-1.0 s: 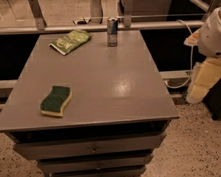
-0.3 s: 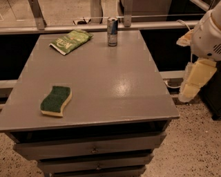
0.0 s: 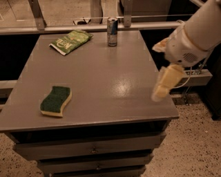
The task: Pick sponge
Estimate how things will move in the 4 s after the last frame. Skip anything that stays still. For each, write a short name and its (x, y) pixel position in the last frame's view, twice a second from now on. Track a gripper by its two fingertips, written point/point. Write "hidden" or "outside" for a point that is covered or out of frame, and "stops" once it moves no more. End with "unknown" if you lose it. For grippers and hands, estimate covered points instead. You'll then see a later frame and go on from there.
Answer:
green and yellow sponge: (56, 101) (56, 101) (56, 101) (56, 101) (56, 101) (56, 101) (56, 101) (55, 99) (54, 97)
robot gripper: (155, 99)/(153, 48) (130, 99)/(129, 52) (112, 101)/(111, 55) (99, 104)/(95, 63) (87, 107)/(82, 70) (77, 110)/(72, 74) (68, 111)/(65, 76) (63, 109)/(62, 79) (58, 106)/(58, 83)

